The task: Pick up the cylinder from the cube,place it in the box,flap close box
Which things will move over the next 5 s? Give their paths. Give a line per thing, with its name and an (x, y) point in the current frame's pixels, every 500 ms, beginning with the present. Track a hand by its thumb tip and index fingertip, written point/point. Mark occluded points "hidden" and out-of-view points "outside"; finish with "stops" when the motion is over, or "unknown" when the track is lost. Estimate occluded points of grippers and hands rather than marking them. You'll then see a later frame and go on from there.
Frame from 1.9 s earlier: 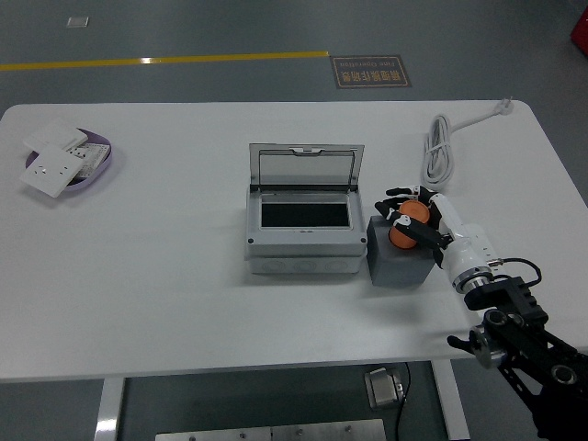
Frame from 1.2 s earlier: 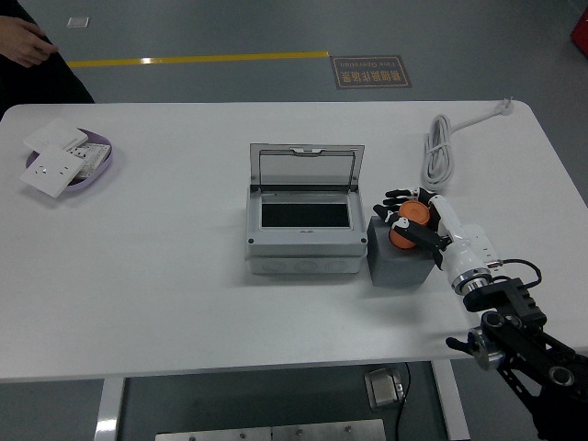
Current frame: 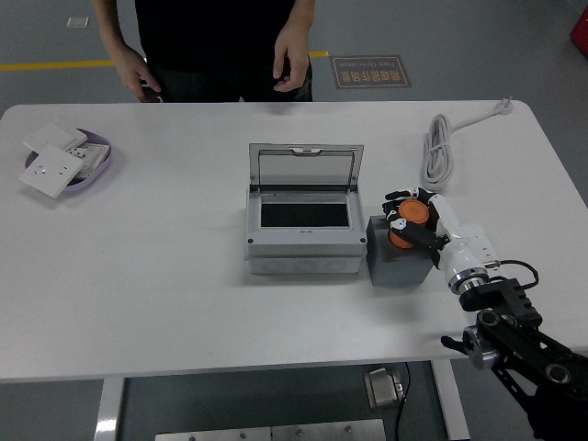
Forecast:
orange cylinder: (408, 223) (406, 222) (352, 207) (280, 215) (291, 207) (299, 212) (297, 214) (301, 223) stops
transparent hinged box lid: (306, 167) (306, 167) (306, 167) (306, 167) (304, 168) (304, 168) (304, 168) (304, 168) (304, 168) (304, 169) (304, 187)
black and white robot hand: (384, 208)/(386, 197) (383, 214)/(383, 192) (324, 202)/(318, 184) (247, 222)/(238, 206) (262, 218)/(253, 197) (274, 225)/(262, 200) (270, 227)/(258, 196) (259, 211)/(260, 172) (272, 152)/(276, 112) (289, 165)/(292, 129) (288, 198)/(288, 158)
human hand on the left: (159, 89)/(153, 102) (252, 104)/(248, 123) (275, 145)/(271, 171) (268, 144)/(260, 169) (257, 143)/(249, 159) (263, 144)/(249, 182) (266, 144)/(248, 184) (266, 144)/(248, 186) (266, 145)/(248, 186) (266, 145)/(248, 186) (270, 152)/(247, 189)
human hand on the right: (277, 76)/(278, 89) (326, 134)/(347, 147) (318, 147)/(332, 177) (318, 145)/(336, 175) (329, 145)/(358, 163) (331, 145)/(360, 181) (334, 145)/(358, 184) stops

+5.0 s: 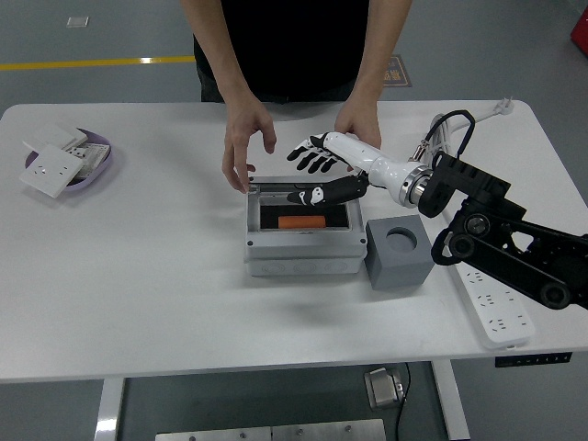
transparent hinged box lid: (304, 187) (305, 210) stops
black and white robot hand: (288, 198)/(288, 158) (288, 248)/(287, 210) (353, 176)/(360, 143) (411, 138)/(425, 108) (434, 127)/(452, 99) (434, 122)/(445, 103) (440, 116)/(447, 101) (450, 112)/(459, 97) (456, 110)/(467, 94) (464, 108)/(474, 93) (472, 130)/(483, 96)
human hand on the left: (270, 152)/(247, 189) (228, 119)/(212, 150) outside outside outside outside outside outside outside outside outside
human hand on the right: (337, 147)/(358, 182) (334, 138)/(356, 161) outside outside outside outside outside outside outside outside outside

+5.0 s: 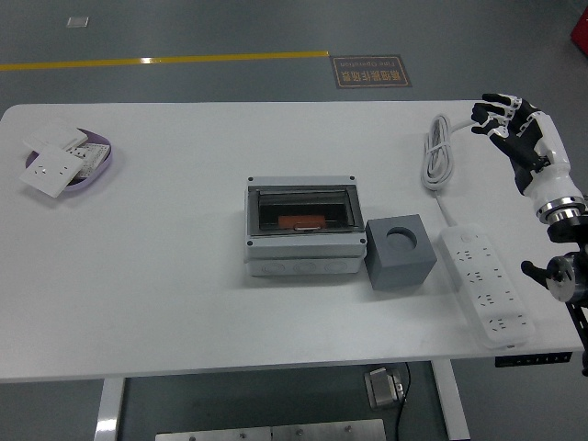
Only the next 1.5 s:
black and white robot hand: (472, 130)/(483, 96) (481, 126)/(492, 92) (483, 124)/(497, 88) (483, 120)/(497, 84)

